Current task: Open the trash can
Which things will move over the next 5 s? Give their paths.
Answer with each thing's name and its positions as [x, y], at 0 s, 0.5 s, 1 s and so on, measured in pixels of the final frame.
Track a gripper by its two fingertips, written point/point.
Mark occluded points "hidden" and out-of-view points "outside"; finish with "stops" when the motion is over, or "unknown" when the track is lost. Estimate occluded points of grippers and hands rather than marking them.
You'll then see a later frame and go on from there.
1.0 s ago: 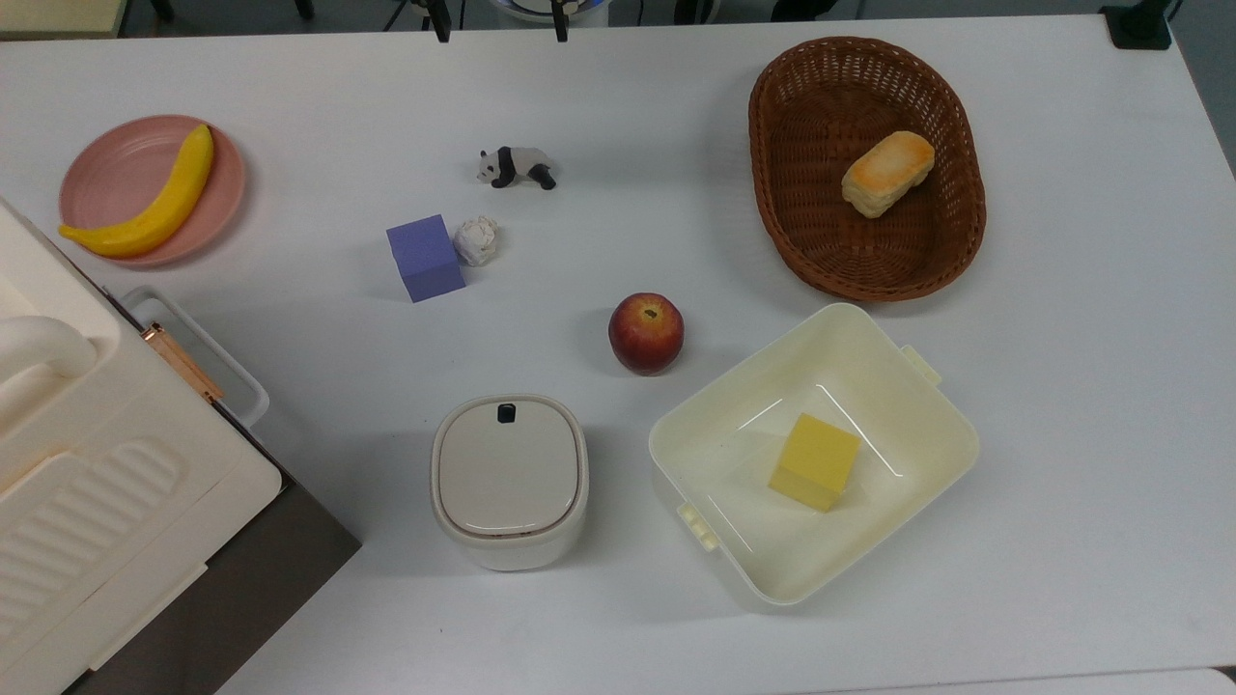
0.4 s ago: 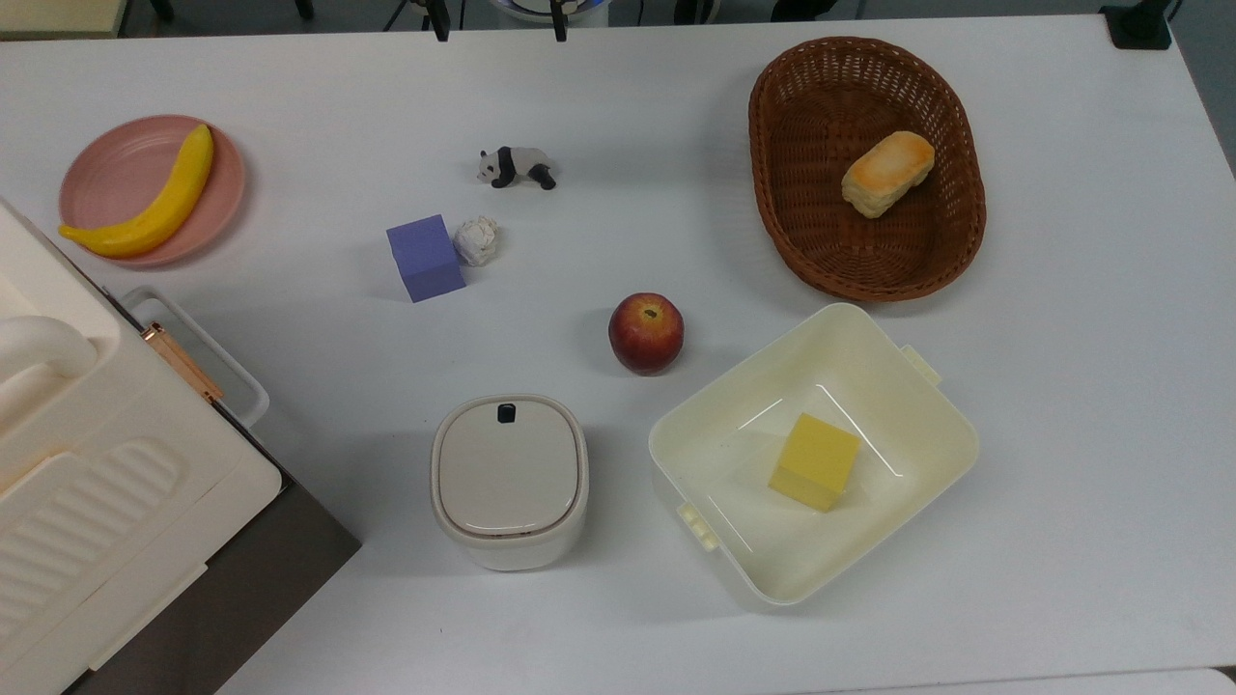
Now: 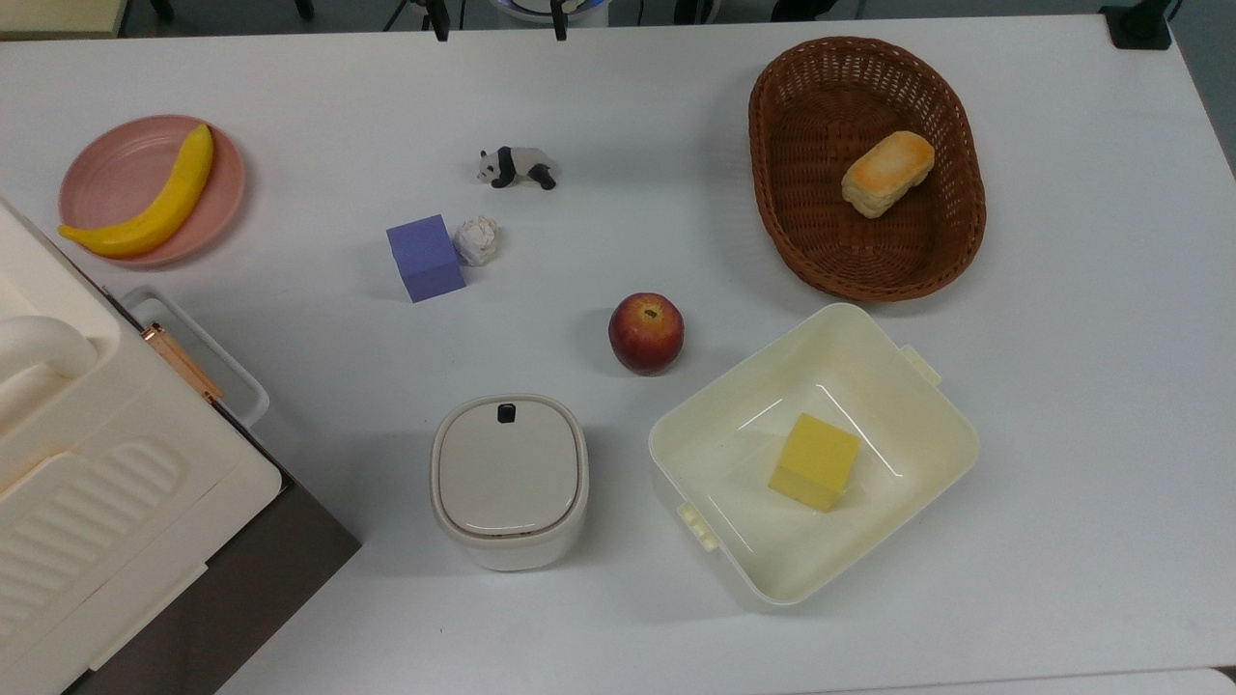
gripper: [452, 42]/[558, 41] [452, 56]/[557, 55] [453, 57]/[558, 56] [472, 67]/[543, 66] [504, 92]/[505, 92] [500, 227]/[501, 227] [490, 328]/[491, 328] [490, 379]/[491, 379] [496, 405]/[497, 405] [509, 411]/[510, 411] [513, 416]/[514, 416]

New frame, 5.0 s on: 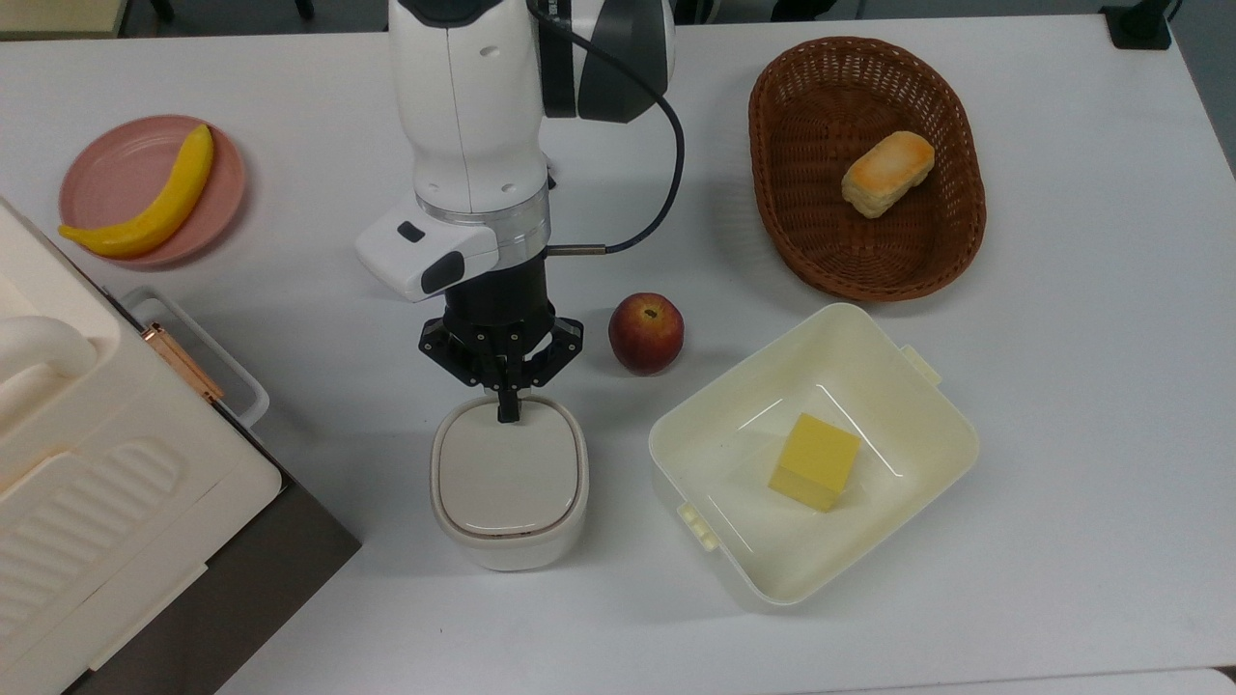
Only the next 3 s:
gripper: [513, 415]/[514, 415] [505, 418]/[506, 418] [502, 422]/[503, 422] [503, 424]/[504, 424] [502, 421]/[503, 421] [481, 255]/[482, 255] [476, 119]/[527, 118]

